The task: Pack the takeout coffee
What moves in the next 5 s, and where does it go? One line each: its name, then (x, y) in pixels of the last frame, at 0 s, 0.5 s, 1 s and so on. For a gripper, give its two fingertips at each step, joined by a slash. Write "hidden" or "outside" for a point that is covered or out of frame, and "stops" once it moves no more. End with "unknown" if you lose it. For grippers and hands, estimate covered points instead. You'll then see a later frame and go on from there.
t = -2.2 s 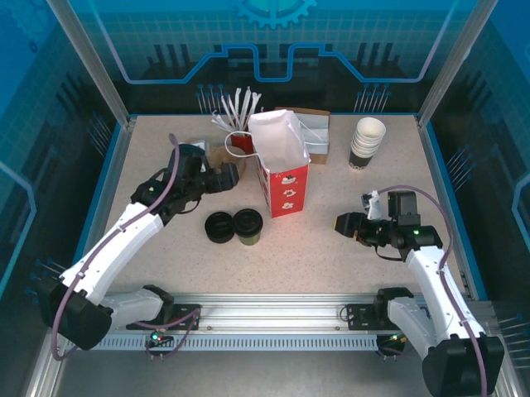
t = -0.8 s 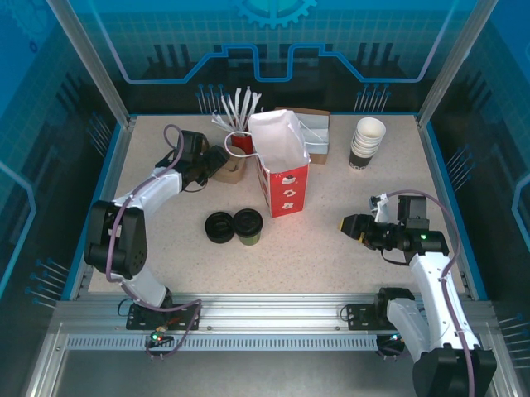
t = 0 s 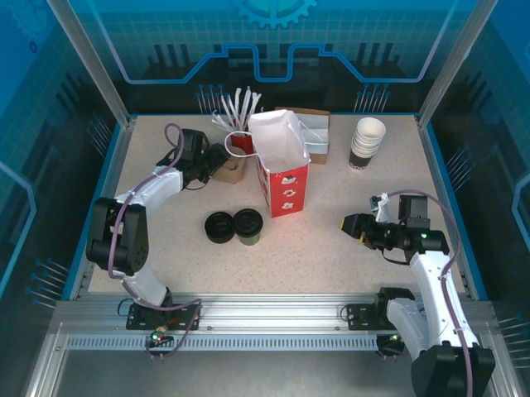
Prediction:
brown pulp cup carrier: (214, 156) (214, 156) (214, 155) (214, 155) (214, 154) (214, 153) (214, 150) (200, 136) (193, 126) (215, 132) (258, 154)
robot's left gripper: (213, 170)/(226, 156) (214, 167)/(224, 154) (213, 169)/(221, 158) (215, 168)/(220, 158) (215, 166)/(219, 159) (217, 166)/(218, 163) (216, 161)/(217, 160) (204, 150)/(205, 149) (175, 134)/(176, 133) (218, 156)/(219, 156) (245, 173)/(246, 173)
robot's right gripper: (339, 225)/(348, 231) (339, 225)/(348, 231) (339, 225)/(348, 231) (340, 225)/(348, 231) (340, 225)/(348, 231) (340, 225)/(349, 231) (340, 225)/(349, 231) (340, 224)/(349, 230) (346, 196)/(354, 200) (321, 181)/(326, 177) (304, 190)/(308, 184)

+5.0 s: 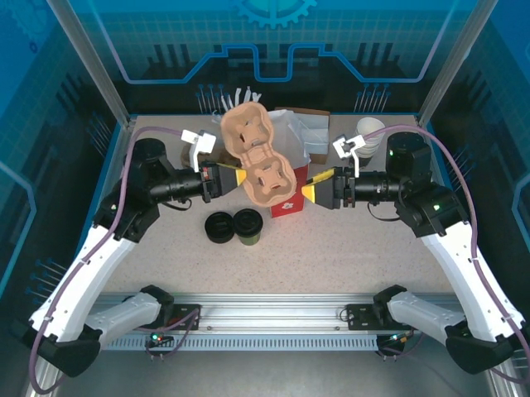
brown pulp cup carrier: (258, 154) (269, 160) (272, 164) (274, 165) (277, 168) (281, 174) (286, 181) (290, 187) (291, 189) (291, 189) (286, 186)
robot's left gripper: (245, 173)/(246, 173) (256, 178)/(257, 179) (259, 181)/(260, 181) (259, 181)/(260, 181) (262, 183)/(262, 184) (257, 179)/(265, 186) (272, 175)/(282, 190) (286, 175)/(292, 195) (289, 179)/(294, 194) stops
robot's right gripper: (304, 190)/(308, 184) (302, 188)/(305, 183) (305, 189)/(311, 183) (306, 192)/(310, 187) (305, 188)/(306, 187) (310, 189)/(311, 189) (313, 199)/(313, 199) (311, 203)/(311, 203) (311, 204)/(311, 204) (311, 204)/(311, 204) (313, 202)/(315, 202)

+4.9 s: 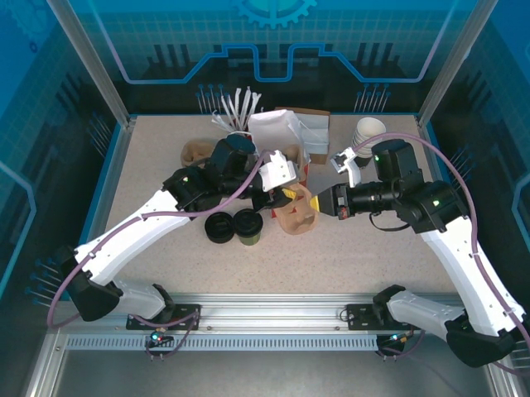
brown pulp cup carrier: (291, 189) (264, 171) (246, 168) (243, 167) (251, 171) (262, 177) (283, 186) (300, 194) (308, 200) (309, 205) (310, 208)
red and white paper bag: (281, 163) (281, 163) (281, 163) (281, 163) (292, 170) (305, 180) (318, 195) (323, 207) (321, 212) (318, 214) (317, 215)
robot's left gripper: (291, 182)/(294, 194) (262, 162)/(268, 173) (236, 159)/(244, 166) (235, 160)/(243, 166) (236, 161)/(243, 167) (246, 166)/(252, 171) (280, 178)/(284, 184) (298, 184)/(302, 190) (302, 194)/(306, 201) (304, 198)/(307, 205) (306, 199)/(309, 206)
robot's right gripper: (313, 203)/(313, 203) (313, 180)/(321, 178) (297, 140)/(308, 138) (296, 139)/(307, 137) (302, 142)/(302, 142) (325, 152)/(325, 152) (342, 179)/(343, 179) (342, 192)/(343, 192) (341, 193)/(341, 193) (338, 197)/(338, 197) (334, 199)/(335, 199)

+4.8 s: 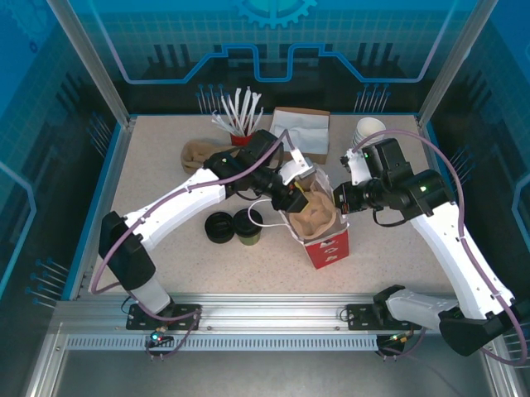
brown pulp cup carrier: (310, 208) (310, 209) (313, 213) (315, 214) (316, 214) (316, 215) (316, 217) (316, 218) (321, 219) stops
red and white paper bag: (316, 215) (317, 216) (315, 215) (316, 216) (318, 216) (319, 216) (318, 215) (316, 213) (330, 210) (335, 212) (335, 212)
robot's left gripper: (305, 199)/(309, 206) (306, 200)/(310, 207) (310, 208)/(313, 216) (311, 211)/(315, 219) (315, 212)/(320, 223) (315, 202)/(323, 224) (313, 182)/(323, 209) (287, 165)/(307, 188) (271, 173)/(293, 191) (267, 172)/(290, 188) (265, 172)/(288, 189)
robot's right gripper: (336, 198)/(336, 198) (334, 199)/(334, 199) (334, 199)/(335, 199) (335, 200)/(336, 200) (337, 201)/(337, 201) (337, 201)/(338, 201) (339, 199)/(339, 199) (337, 196)/(337, 196) (349, 186)/(356, 188) (355, 173)/(366, 173) (341, 170)/(352, 169)

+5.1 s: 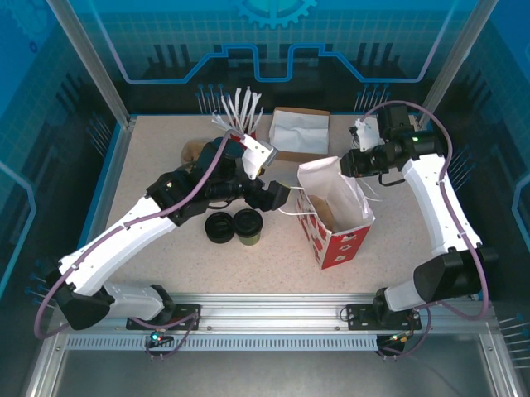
brown pulp cup carrier: (324, 220) (326, 210) (331, 206) (334, 206) (332, 213) (334, 217) (332, 221) (330, 222) stops
red and white paper bag: (335, 212) (333, 202) (334, 202) (334, 204) (331, 208) (333, 211) (331, 214) (329, 217) (328, 218) stops
robot's left gripper: (265, 172)/(288, 189) (263, 172)/(286, 188) (265, 175)/(285, 188) (303, 189)/(319, 200) (325, 209)/(340, 213) (325, 218)/(336, 220) (326, 213)/(339, 217) (327, 214)/(339, 218) (323, 226)/(333, 228) (324, 232)/(332, 234) (319, 237)/(326, 238)
robot's right gripper: (342, 169)/(349, 168) (350, 162)/(350, 162) (358, 164)/(358, 164) (363, 166)/(363, 166) (362, 177)/(363, 177) (365, 186)/(365, 186) (367, 189)/(367, 189) (365, 189)/(365, 189) (365, 188)/(365, 189) (363, 187)/(363, 188) (360, 187)/(360, 188)

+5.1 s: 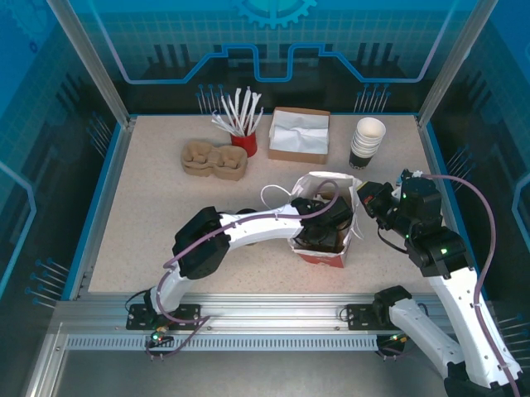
brown pulp cup carrier: (327, 224) (328, 226) (321, 220) (315, 215) (330, 215) (335, 213) (333, 213) (332, 214) stops
red and white paper bag: (325, 219) (321, 221) (318, 215) (316, 208) (328, 209) (333, 219) (332, 210) (334, 205) (337, 202) stops
robot's left gripper: (318, 238)/(325, 239) (319, 239)/(326, 241) (322, 239)/(330, 240) (322, 219)/(333, 221) (324, 207)/(336, 209) (323, 202)/(332, 204) (324, 215)/(336, 218) (297, 193)/(310, 195) (258, 188)/(281, 190) (219, 199)/(252, 204) (223, 214)/(253, 221)
robot's right gripper: (359, 188)/(360, 188) (359, 190)/(359, 190) (359, 190)/(359, 190) (359, 182)/(359, 182) (360, 177)/(360, 177) (359, 180)/(359, 180) (358, 181)/(358, 181) (351, 169)/(352, 169) (353, 148)/(359, 157) (365, 154)/(378, 160) (366, 181)/(380, 184)

